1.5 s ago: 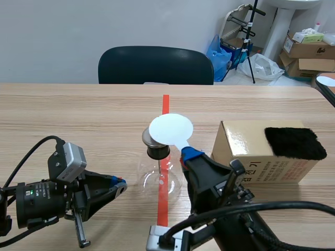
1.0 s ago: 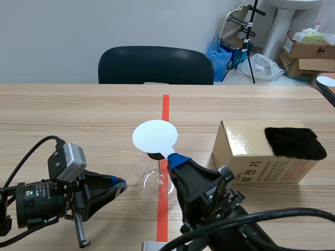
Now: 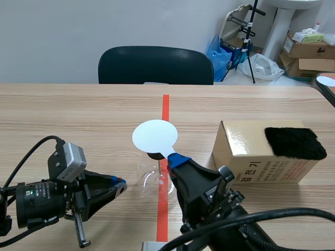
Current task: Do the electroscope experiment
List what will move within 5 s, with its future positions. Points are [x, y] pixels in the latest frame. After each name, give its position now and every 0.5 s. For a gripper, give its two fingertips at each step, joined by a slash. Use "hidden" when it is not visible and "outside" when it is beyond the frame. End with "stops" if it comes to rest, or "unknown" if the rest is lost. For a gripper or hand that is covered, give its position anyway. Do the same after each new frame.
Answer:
white round paddle with red-taped handle: [159, 144] [183, 136] [207, 129] [222, 125] [225, 125] stops
robot's right gripper: [174, 164]/[174, 163] [190, 155]/[191, 155] [218, 147]/[218, 146] [229, 145]/[229, 145] stops

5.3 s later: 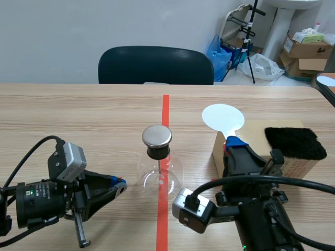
white round paddle with red-taped handle: [225, 125] [225, 125] [233, 135] [244, 144] [259, 138] [262, 138] [258, 143] [252, 145] stops
robot's left gripper: [126, 185]/[126, 185] [126, 185]/[126, 185] [126, 185]/[126, 185] [126, 185]/[126, 185] [106, 192]/[106, 192] [73, 164]/[76, 177] [57, 143]/[74, 213] stops
robot's right gripper: [230, 145]/[230, 144] [230, 145]/[230, 144] [232, 145]/[232, 144] [254, 165]/[254, 164] [269, 156]/[269, 156] [271, 154]/[271, 153] [266, 160]/[266, 160] [260, 162]/[260, 162] [262, 164]/[262, 163] [255, 177]/[268, 148] [254, 180]/[270, 144]

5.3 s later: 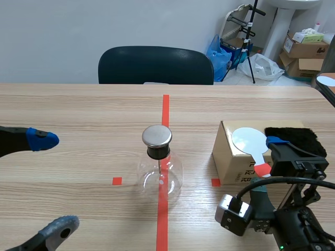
robot's left gripper: [57, 144]/[73, 214] [57, 144]/[73, 214] [57, 144]/[73, 214] [57, 145]/[74, 215] [57, 145]/[74, 215] [57, 145]/[74, 215] [57, 145]/[74, 215] [57, 145]/[74, 215] [57, 145]/[74, 215] [57, 145]/[74, 215] [40, 127]/[69, 177]
robot's right gripper: [255, 180]/[272, 144] [255, 180]/[272, 144] [255, 180]/[272, 144] [255, 180]/[272, 144] [255, 180]/[272, 144] [255, 180]/[272, 144] [255, 180]/[272, 144] [255, 180]/[272, 144] [271, 226]/[298, 185] [275, 189]/outside [235, 152]/[291, 112]

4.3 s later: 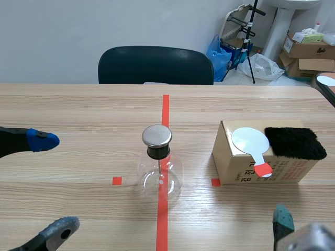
robot's left gripper: [57, 145]/[74, 215] [57, 145]/[74, 215] [17, 106]/[70, 139] [13, 104]/[70, 136] [15, 105]/[72, 141] stops
robot's right gripper: [283, 207]/outside [248, 162]/[308, 121] [228, 153]/[281, 111] [228, 141]/[284, 98] [228, 140]/[284, 96] [228, 140]/[284, 96] [228, 140]/[284, 96] [228, 140]/[284, 97] [228, 138]/[284, 95] stops

